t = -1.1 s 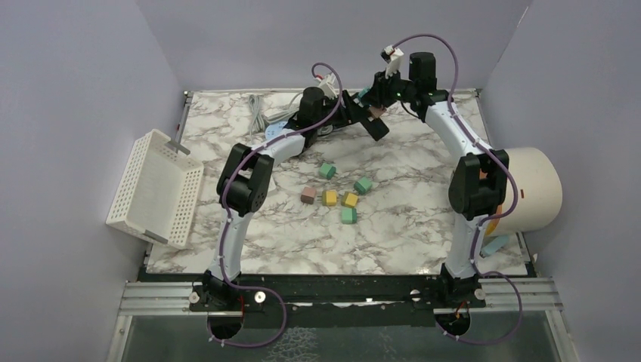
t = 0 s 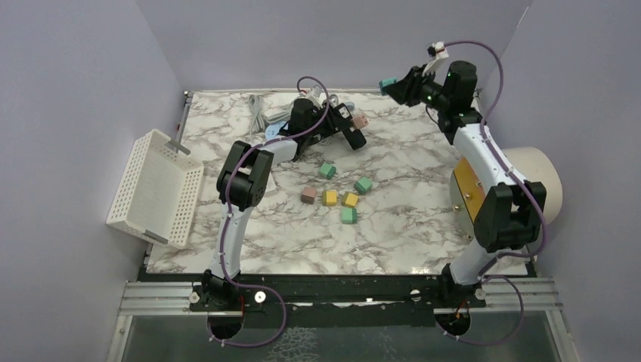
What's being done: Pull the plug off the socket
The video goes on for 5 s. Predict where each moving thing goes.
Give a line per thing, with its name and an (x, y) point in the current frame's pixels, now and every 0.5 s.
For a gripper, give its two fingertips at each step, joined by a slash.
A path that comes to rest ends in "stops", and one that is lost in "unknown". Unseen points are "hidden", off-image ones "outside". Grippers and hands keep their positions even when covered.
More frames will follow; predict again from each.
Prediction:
black power strip: (349, 127) (356, 130) (364, 133) (369, 135) (369, 135) (370, 135) (364, 141) (347, 143) (344, 143) (343, 142) (338, 141)
teal plug: (387, 86) (375, 117) (364, 148) (357, 166) (357, 166) (357, 166) (356, 167) (348, 173) stops
pink plug: (361, 120) (368, 125) (375, 131) (380, 134) (380, 134) (382, 135) (377, 142) (359, 144) (355, 145) (353, 144) (348, 141)
robot's left gripper: (344, 125)/(349, 123) (344, 128)/(349, 128) (364, 135)/(369, 136) (365, 134)/(371, 135) (366, 134)/(371, 136) (367, 134)/(373, 136) (363, 139)/(368, 141) (341, 141)/(347, 142) (341, 141)/(346, 143) (340, 140)/(345, 142) (334, 137)/(339, 139)
robot's right gripper: (384, 89)/(389, 88) (381, 167)/(386, 169) (378, 166)/(396, 171) (378, 167)/(398, 172) (378, 168)/(398, 173) (378, 169)/(399, 174) (378, 170)/(398, 174) (370, 152)/(388, 150) (352, 137)/(367, 132) (348, 148)/(356, 144) (345, 143)/(351, 141)

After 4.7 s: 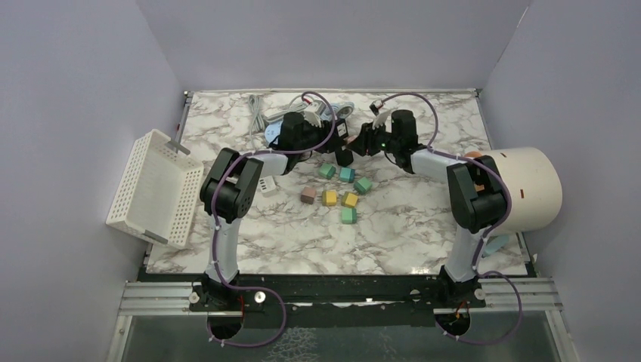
black power strip: (342, 142) (335, 140) (334, 138) (332, 136) (309, 133) (307, 130) (307, 129) (306, 132) (301, 141) stops
pink plug: (352, 144) (346, 139) (344, 138) (347, 139) (355, 137) (353, 146) (345, 174) (336, 179) stops
robot's left gripper: (339, 139)/(344, 141) (332, 136)/(337, 137) (330, 134)/(335, 135) (331, 132)/(336, 134) (304, 124)/(310, 125) (303, 124)/(309, 125) (303, 120)/(309, 120) (282, 122)/(304, 120) (272, 116)/(296, 115) (267, 111)/(293, 110) (264, 109)/(290, 109)
robot's right gripper: (348, 146)/(354, 143) (344, 142)/(349, 140) (342, 142)/(348, 139) (343, 141)/(349, 139) (356, 136)/(362, 134) (350, 147)/(356, 144) (342, 181)/(346, 179) (333, 182)/(338, 181) (331, 183)/(336, 181) (330, 181)/(343, 175) (346, 149)/(370, 141)

